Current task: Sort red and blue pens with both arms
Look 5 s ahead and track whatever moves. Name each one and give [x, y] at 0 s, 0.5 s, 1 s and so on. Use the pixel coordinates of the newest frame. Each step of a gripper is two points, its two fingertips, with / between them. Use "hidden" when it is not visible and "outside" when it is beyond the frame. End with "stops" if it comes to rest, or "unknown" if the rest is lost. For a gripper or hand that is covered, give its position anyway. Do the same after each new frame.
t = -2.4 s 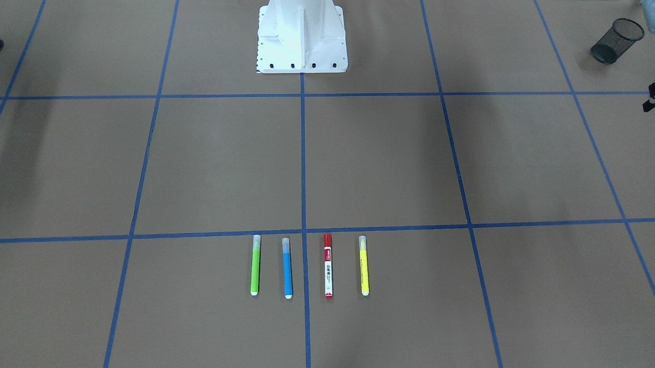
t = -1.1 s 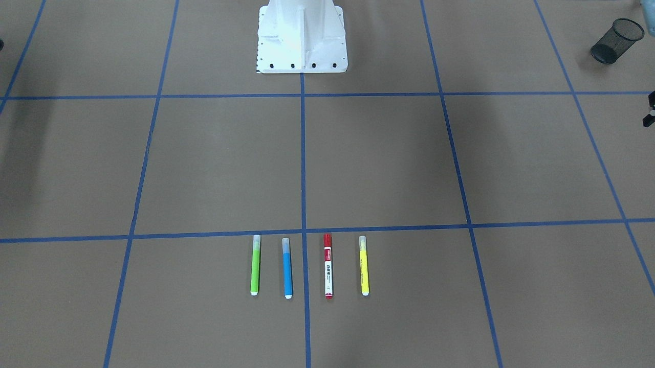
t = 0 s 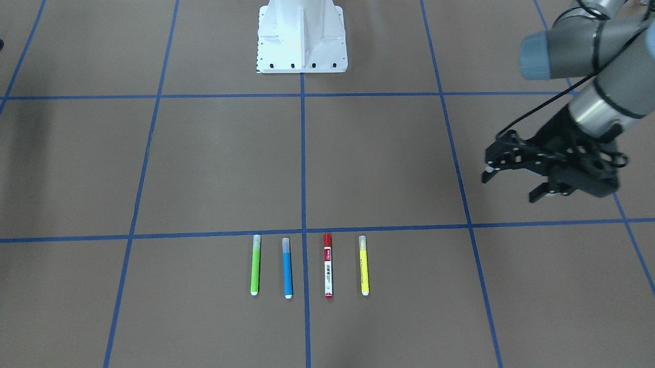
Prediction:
right gripper: [484, 181]/[531, 200] [407, 200]/[453, 215] [331, 219]/[375, 230] [313, 228]/[353, 235] [312, 233]/[348, 237] [313, 237]/[343, 238] [317, 238]/[339, 239] [320, 238]/[336, 239] [323, 238]/[336, 239] [325, 238]/[335, 238] [329, 235]/[338, 235]

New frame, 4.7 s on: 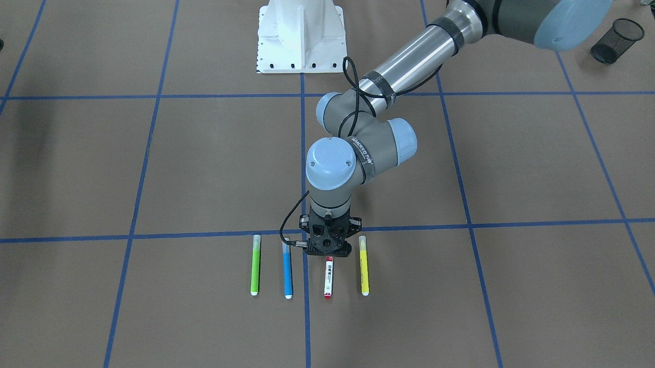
red and white marker: [330, 267] [333, 261] [336, 255] [340, 249] [433, 210] hidden hidden hidden hidden hidden hidden
right gripper: [326, 238]/[335, 238] [331, 231]/[340, 232] [337, 225]/[346, 226] [342, 218]/[352, 220] [431, 179]/[444, 181] outside outside outside outside outside outside

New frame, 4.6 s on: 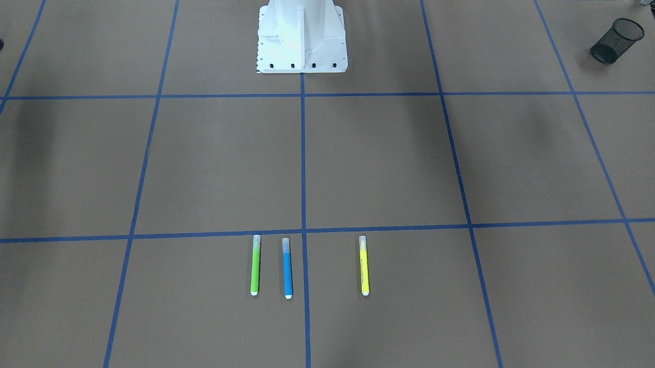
red and white marker: hidden hidden hidden [627, 9] [621, 21] [618, 30] [617, 37] stops

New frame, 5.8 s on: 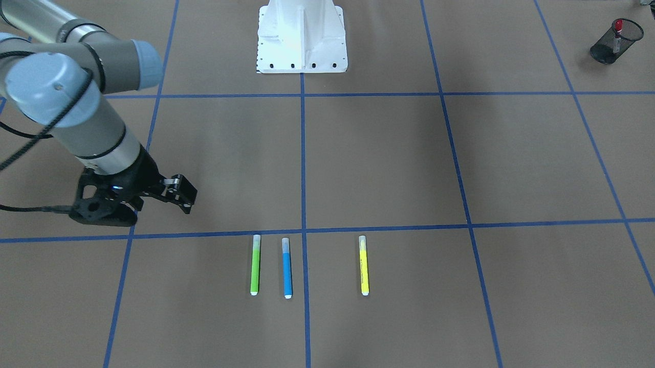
left gripper: [188, 212]/[136, 210] [233, 221]/[184, 220] [277, 230]/[233, 230] [300, 237]/[262, 237] [301, 241]/[270, 241] [298, 242]/[273, 242] [295, 243]/[276, 243] [292, 243]/[280, 243] [291, 243]/[284, 243] [290, 243]/[282, 243] [282, 243]/[274, 243]

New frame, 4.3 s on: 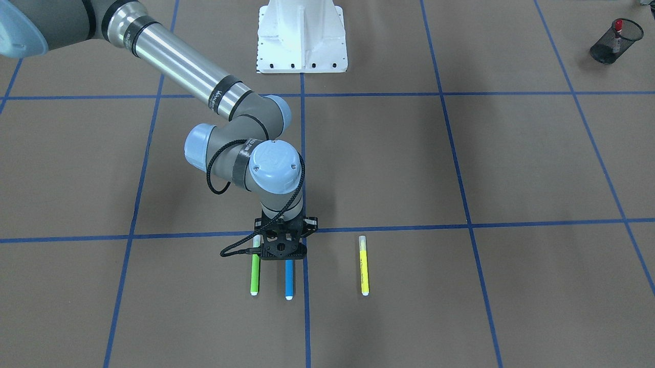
blue pen: [290, 269] [280, 272] [240, 269] [139, 253] [38, 238] hidden hidden hidden hidden hidden hidden
left gripper: [293, 243]/[286, 243] [285, 243]/[277, 243] [247, 237]/[239, 237] [148, 219]/[139, 219] [49, 201]/[39, 201] outside outside outside outside outside outside

